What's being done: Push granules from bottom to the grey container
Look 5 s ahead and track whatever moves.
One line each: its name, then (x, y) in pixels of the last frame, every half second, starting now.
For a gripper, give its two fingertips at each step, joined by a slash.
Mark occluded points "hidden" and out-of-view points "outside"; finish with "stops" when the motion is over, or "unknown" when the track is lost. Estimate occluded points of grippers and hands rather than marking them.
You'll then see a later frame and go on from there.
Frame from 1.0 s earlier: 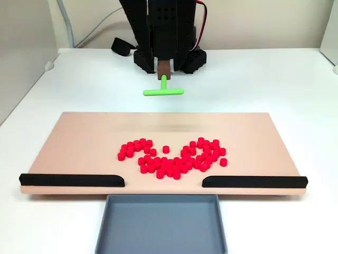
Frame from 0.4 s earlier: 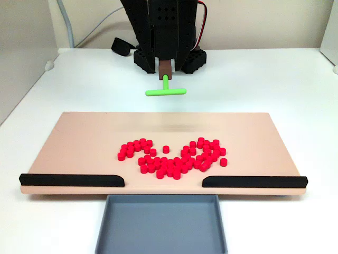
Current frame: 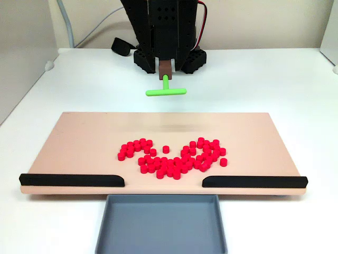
green T-shaped pusher with brown handle: (165, 80) (165, 80) (165, 80) (164, 80) (161, 82) (154, 90) (146, 98) (142, 107) (144, 120) (144, 123) (144, 127)
black robot gripper: (154, 71)/(177, 70) (154, 71)/(177, 70) (154, 71)/(177, 70) (153, 71)/(176, 71) (150, 73)/(173, 73) (144, 81)/(166, 81) (137, 88)/(159, 89) (133, 98)/(155, 98) (134, 109)/(155, 109) (134, 112)/(156, 112) (133, 116)/(155, 117)

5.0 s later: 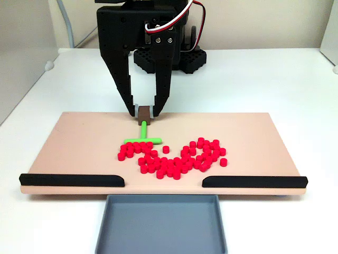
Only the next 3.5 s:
green T-shaped pusher with brown handle: (144, 127) (144, 132) (145, 139) (147, 140) (150, 113) (157, 87) stops
black robot gripper: (133, 116)/(155, 116) (133, 121)/(155, 122) (134, 128)/(157, 128) (136, 128)/(159, 128) (139, 102)/(163, 102) (146, 77)/(170, 78) (148, 77)/(172, 77) (149, 76)/(173, 77)

